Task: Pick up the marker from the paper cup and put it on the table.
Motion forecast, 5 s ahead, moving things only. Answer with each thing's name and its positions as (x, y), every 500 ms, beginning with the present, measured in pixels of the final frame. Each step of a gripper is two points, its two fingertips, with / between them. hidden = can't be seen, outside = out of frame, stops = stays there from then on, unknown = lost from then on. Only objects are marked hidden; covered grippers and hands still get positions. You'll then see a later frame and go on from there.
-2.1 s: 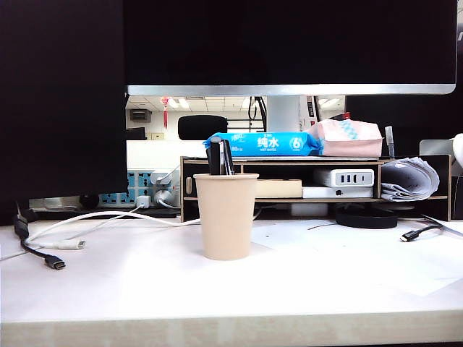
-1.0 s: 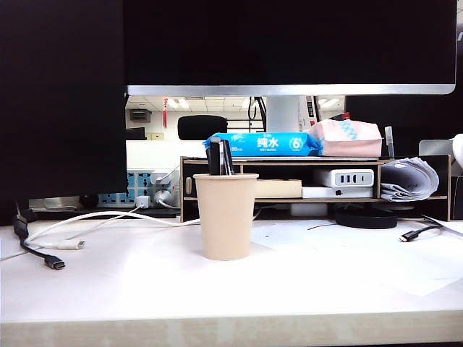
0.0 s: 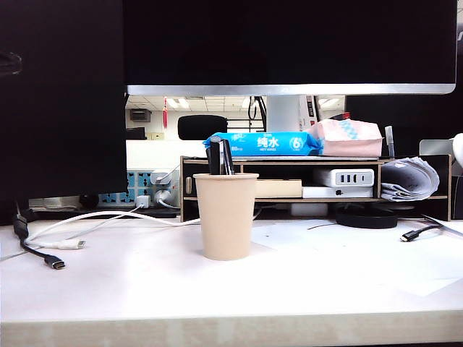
black marker: (231, 195) (231, 195) (231, 195) (231, 195) (231, 195) (231, 195) (231, 195) (230, 195) (228, 186) (244, 152) (299, 128)
beige paper cup: (226, 215) (226, 215) (226, 215) (226, 215) (226, 215) (226, 215) (226, 215) (224, 215) (219, 215) stops
black pen with white clip: (218, 195) (218, 195) (218, 195) (218, 195) (218, 195) (218, 195) (218, 195) (214, 195) (206, 195) stops
robot's right gripper: outside outside (297, 67)/(298, 68) (249, 112)/(255, 121) (225, 133)/(241, 147) (222, 139)/(239, 153) (215, 137)/(228, 150) (219, 149)/(225, 155) (216, 139)/(221, 143) (214, 101)/(218, 105) (306, 98)/(311, 102)

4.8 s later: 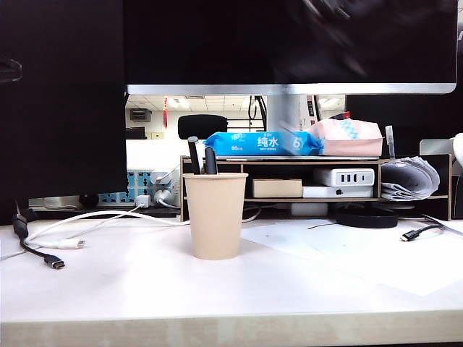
black marker: (286, 110) (328, 168) (311, 206) (287, 231) (254, 236) stops
robot's left gripper: (19, 68)/(19, 68) (19, 69)/(19, 69) (19, 69)/(19, 69) (19, 69)/(19, 69) (19, 69)/(19, 69) (19, 69)/(19, 69) outside outside outside stops
robot's right gripper: (276, 71)/(280, 75) (321, 136)/(326, 141) (306, 185)/(311, 192) (305, 196)/(312, 207) (302, 170)/(302, 171) outside outside outside outside outside outside

